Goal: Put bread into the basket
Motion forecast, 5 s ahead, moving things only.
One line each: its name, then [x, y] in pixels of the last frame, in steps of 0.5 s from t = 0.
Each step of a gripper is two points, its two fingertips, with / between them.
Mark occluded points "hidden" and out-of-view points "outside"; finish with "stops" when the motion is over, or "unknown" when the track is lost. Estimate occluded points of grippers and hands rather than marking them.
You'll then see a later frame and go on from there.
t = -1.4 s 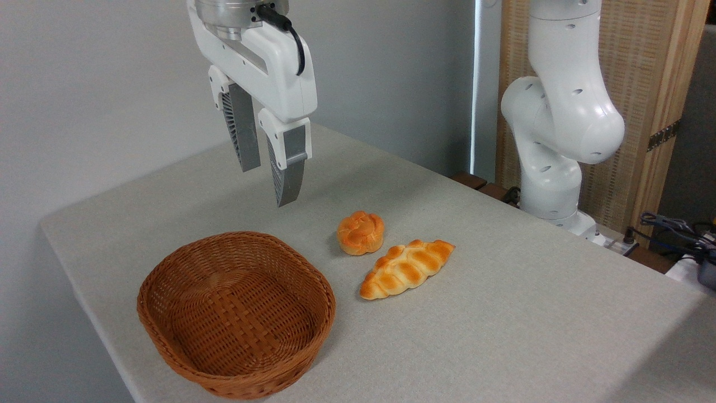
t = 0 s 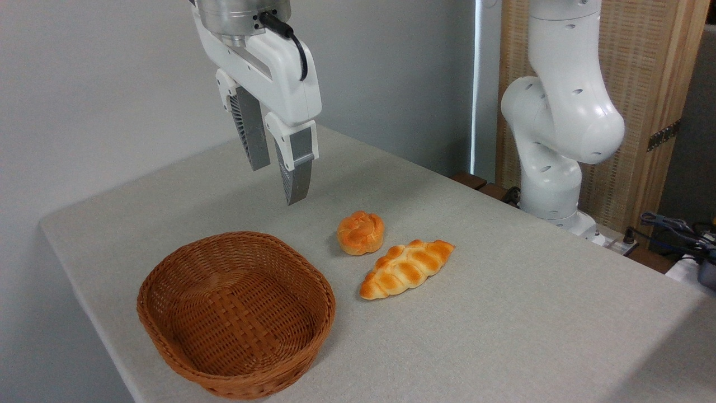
long braided bread: [406, 269] [406, 269] [406, 269] [406, 269] [406, 269] [406, 269] [406, 269] [406, 269] [406, 269] [404, 268] [374, 244]
white gripper with gray fingers: [261, 168]/[298, 201] [261, 169]/[299, 201] [260, 169]/[300, 201] [259, 167]/[297, 201] [283, 169]/[322, 201] [334, 190]/[375, 218] [372, 237]/[412, 264] [384, 252]/[416, 274] [390, 257]/[412, 274] [392, 260]/[407, 273] [361, 233]/[377, 246]

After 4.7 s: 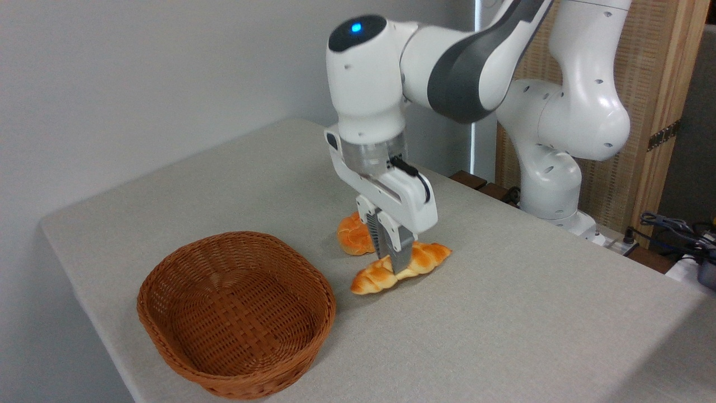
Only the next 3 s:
long braided bread: [399, 268] [357, 228] [271, 263] [234, 304] [235, 327] [242, 331] [242, 331]
white gripper with gray fingers: [386, 257]/[402, 270] [345, 216]/[360, 229] [263, 248]/[277, 265] [227, 280]/[243, 303] [220, 276]/[244, 308] [232, 236]/[262, 270] [264, 196]/[299, 226]

